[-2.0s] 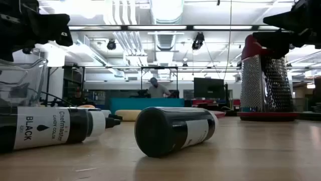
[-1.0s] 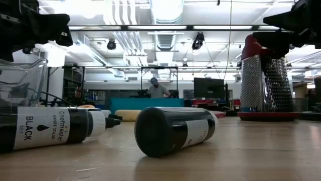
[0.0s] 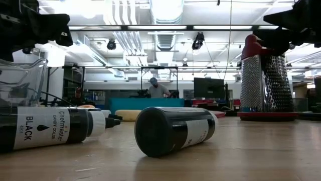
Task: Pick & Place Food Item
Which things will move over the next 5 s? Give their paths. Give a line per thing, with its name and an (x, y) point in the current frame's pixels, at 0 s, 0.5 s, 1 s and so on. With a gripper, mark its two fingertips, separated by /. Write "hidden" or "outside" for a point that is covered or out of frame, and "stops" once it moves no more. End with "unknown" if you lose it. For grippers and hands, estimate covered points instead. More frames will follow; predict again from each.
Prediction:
robot's right gripper: (263, 20)/(253, 32) (265, 8)/(254, 23) outside outside (174, 1)/(179, 8) (146, 28)/(148, 33) (118, 60)/(123, 62) (107, 97)/(113, 95) (104, 98)/(110, 98) (111, 91)/(117, 91) (104, 108)/(110, 107)

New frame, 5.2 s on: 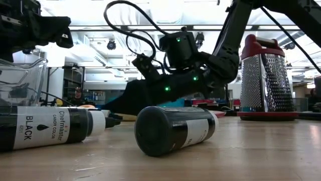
pink food coloring bottle: hidden hidden hidden hidden (108, 92) (149, 55) (173, 57) (175, 75) (176, 85) (176, 93) (175, 94)
robot's right gripper: (103, 107)/(109, 106) (93, 116)/(101, 113) (94, 115)/(99, 113) (95, 115)/(98, 114) (107, 79)/(109, 79) (169, 35)/(170, 34) (176, 51)/(177, 51) (177, 67)/(178, 67) (179, 76)/(180, 77) (176, 81)/(177, 82) (174, 81)/(175, 82)

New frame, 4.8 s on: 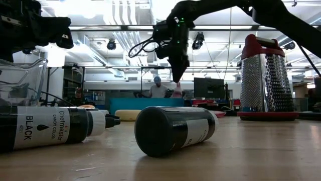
robot's right gripper: (174, 81)/(176, 82) (168, 72)/(170, 73) (146, 48)/(148, 49) (144, 36)/(146, 36) (143, 38)/(146, 38) (142, 32)/(146, 33) (154, 43)/(156, 45) (137, 63)/(140, 65) (108, 89)/(114, 92) (102, 104)/(108, 105) (97, 112)/(103, 113)

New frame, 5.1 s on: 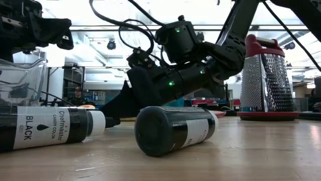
black bottle with white cap: (86, 117) (86, 117) (90, 113) (110, 94) (129, 75) (153, 72) (165, 80) (172, 86) hidden hidden hidden
robot's right gripper: (96, 114)/(103, 115) (97, 115)/(102, 116) (98, 114)/(101, 115) (103, 110)/(107, 110) (142, 62)/(144, 63) (161, 60)/(162, 60) (169, 68)/(170, 68) (174, 74)/(175, 74) (174, 84)/(174, 84) (172, 85)/(173, 85) (172, 81)/(172, 81)

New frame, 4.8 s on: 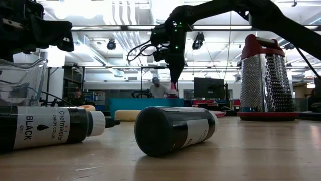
robot's right gripper: (172, 85)/(173, 85) (167, 67)/(168, 68) (146, 46)/(147, 50) (129, 32)/(130, 36) outside/(93, 1) (97, 14)/(106, 18) (135, 44)/(140, 49) (104, 72)/(110, 74) (83, 94)/(94, 94) (70, 103)/(81, 102) (61, 117)/(74, 116)

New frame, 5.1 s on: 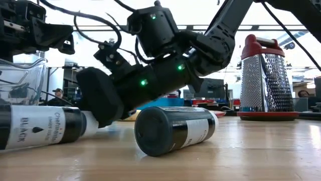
purple food coloring bottle: hidden hidden hidden (115, 80) (149, 65) (161, 70) (168, 76) (172, 84) (175, 91) (177, 96) (177, 98)
robot's right gripper: (62, 119)/(74, 118) (65, 118)/(74, 117) (72, 116)/(79, 115) (127, 75)/(130, 74) (162, 56)/(164, 56) (169, 60)/(170, 60) (174, 68)/(176, 67) (177, 75)/(178, 75) (181, 82)/(182, 82) (180, 90)/(181, 89) (181, 92)/(182, 91)

